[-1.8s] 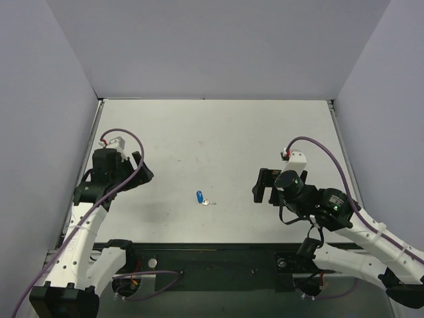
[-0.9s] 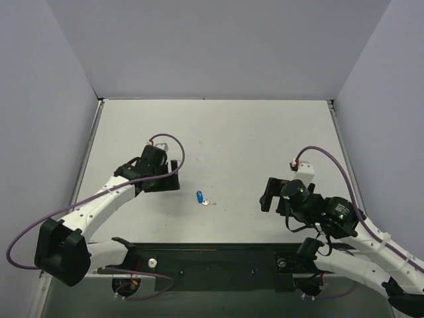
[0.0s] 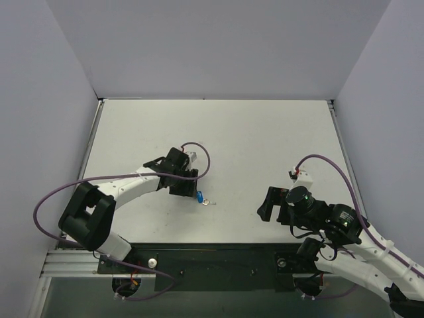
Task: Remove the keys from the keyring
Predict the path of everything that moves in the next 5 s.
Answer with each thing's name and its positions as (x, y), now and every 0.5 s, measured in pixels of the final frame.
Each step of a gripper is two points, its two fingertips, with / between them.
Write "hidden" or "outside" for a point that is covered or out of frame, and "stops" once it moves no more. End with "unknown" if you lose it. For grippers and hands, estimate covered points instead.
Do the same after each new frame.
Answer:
keyring with silver key and blue tag: (203, 199) (203, 199) (203, 199) (203, 199) (202, 198) (202, 190) (205, 174) (204, 162) (204, 151) (205, 140) (209, 137)
robot's left gripper: (184, 195)/(196, 196) (191, 196)/(201, 198) (197, 197)/(203, 198) (201, 198)/(201, 198) (201, 199)/(201, 199) (202, 184)/(202, 184) (206, 169)/(206, 169) (209, 165)/(209, 165) (198, 146)/(198, 146) (205, 133)/(205, 133) (214, 129)/(214, 129)
robot's right gripper: (259, 212)/(283, 214) (258, 213)/(283, 215) (258, 213)/(283, 215) (257, 214)/(282, 216) (255, 214)/(280, 216) (237, 205)/(258, 207) (214, 184)/(225, 185) (212, 157)/(217, 156) (228, 121)/(236, 129) (213, 128)/(210, 135) (217, 118)/(201, 124)

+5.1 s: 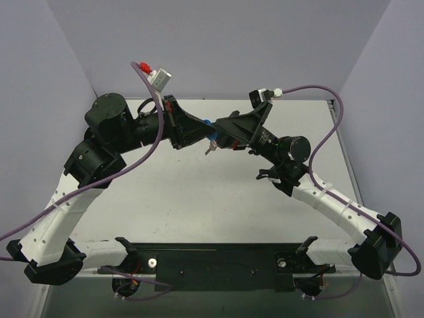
keyring with silver key and blue tag: (210, 136) (211, 132) (212, 130) (215, 124) (213, 121) (202, 122) (197, 124) (192, 127) (190, 130) (190, 133) (188, 134)
robot's left gripper: (215, 128)/(215, 128) (214, 121)/(214, 121) (214, 119)/(214, 119) (217, 109)/(217, 109) (216, 108)/(216, 108) (197, 107)/(197, 107) (195, 111)/(195, 111) (189, 114)/(189, 114) (188, 118)/(188, 118) (187, 121)/(187, 121) (186, 122)/(186, 122)
robot's right gripper: (216, 120)/(199, 126) (209, 132)/(193, 135) (210, 133)/(195, 136) (215, 131)/(194, 134) (214, 129)/(194, 132) (212, 130)/(196, 132) (206, 131)/(195, 134) (198, 133)/(192, 135) (197, 132)/(192, 133) (194, 134)/(191, 135) (191, 136)/(190, 136)

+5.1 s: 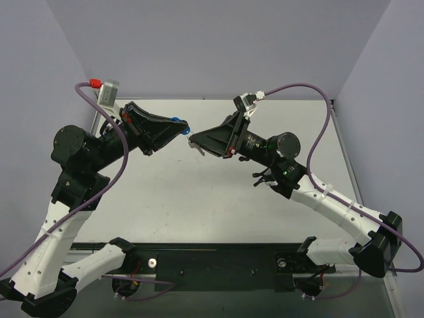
keyring with silver key and blue tag: (187, 134) (187, 137) (192, 165) (209, 205) (212, 224) (218, 214) (223, 205) (223, 203) (219, 201) (217, 186) (215, 172)
robot's left gripper: (186, 122)/(186, 122) (184, 125)/(184, 125) (174, 138)/(177, 143) (160, 171)/(164, 177) (178, 197)/(180, 201) (195, 197)/(196, 200) (213, 192)/(214, 195) (214, 184)/(215, 186) (214, 185)/(215, 187) (203, 165)/(207, 169) (203, 156)/(207, 161)
robot's right gripper: (191, 136)/(189, 137) (189, 138)/(189, 138) (191, 155)/(191, 155) (207, 203)/(208, 203) (212, 220)/(213, 219) (217, 210)/(217, 209) (223, 201)/(224, 200) (222, 197)/(223, 197) (218, 196)/(218, 195) (217, 168)/(218, 167) (212, 164)/(212, 164)

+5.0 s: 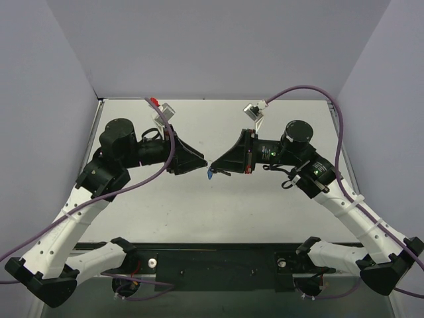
keyring with silver key and blue tag: (215, 172) (216, 173) (215, 172) (214, 170) (215, 167) (214, 153) (214, 149) (215, 157) (213, 165) (209, 173) (209, 175)
robot's left gripper: (203, 156)/(207, 161) (203, 154)/(207, 160) (206, 158)/(208, 162) (210, 162)/(210, 162) (212, 158)/(212, 158) (215, 141)/(215, 141) (215, 140)/(215, 140) (205, 143)/(214, 148) (200, 147)/(209, 152) (197, 138)/(204, 145) (196, 146)/(200, 151)
robot's right gripper: (212, 164)/(212, 164) (214, 166)/(214, 166) (212, 164)/(212, 164) (211, 166)/(211, 165) (211, 161)/(212, 161) (213, 142)/(213, 142) (213, 142)/(213, 141) (213, 151)/(214, 150) (211, 158)/(211, 157) (207, 166)/(207, 165) (208, 170)/(208, 170)

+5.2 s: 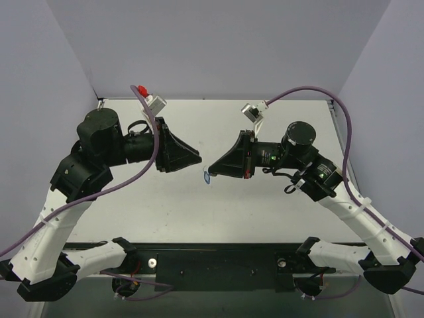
keyring with silver key and blue tag: (209, 176) (210, 175) (210, 174) (210, 174) (211, 172) (212, 168) (215, 164) (221, 163) (229, 161) (214, 172) (210, 163)
robot's left gripper: (198, 153)/(201, 157) (203, 160)/(205, 163) (207, 161)/(207, 162) (207, 165)/(207, 165) (207, 163)/(207, 163) (209, 155)/(209, 155) (210, 155)/(210, 155) (207, 155)/(207, 155) (183, 151)/(196, 153) (191, 151)/(199, 156) (202, 152)/(204, 156)
robot's right gripper: (209, 169)/(209, 168) (208, 167)/(208, 167) (208, 167)/(209, 166) (209, 168)/(209, 168) (208, 166)/(209, 165) (211, 155)/(212, 155) (213, 155)/(214, 155) (214, 152)/(214, 152) (228, 153)/(229, 153) (213, 165)/(214, 165) (211, 152)/(211, 151)

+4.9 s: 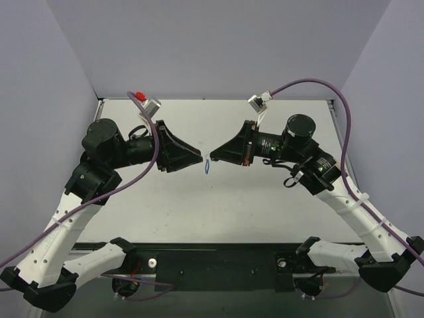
keyring with silver key and blue tag: (210, 164) (211, 160) (213, 155) (215, 150) (216, 148) (217, 146) (218, 144) (220, 144) (226, 148) (224, 154) (222, 148)
robot's left gripper: (200, 152)/(202, 157) (204, 150)/(205, 152) (208, 149)/(208, 149) (214, 145)/(214, 145) (213, 140)/(213, 140) (212, 137)/(212, 137) (213, 136)/(213, 136) (213, 136)/(213, 136) (184, 123)/(194, 121) (192, 132)/(194, 133) (209, 142)/(209, 144)
robot's right gripper: (211, 153)/(212, 153) (211, 149)/(211, 148) (210, 149)/(211, 148) (214, 142)/(214, 142) (215, 138)/(215, 138) (217, 136)/(217, 136) (218, 134)/(218, 134) (220, 133)/(221, 133) (228, 139)/(228, 139) (226, 142)/(226, 142) (219, 140)/(220, 140)

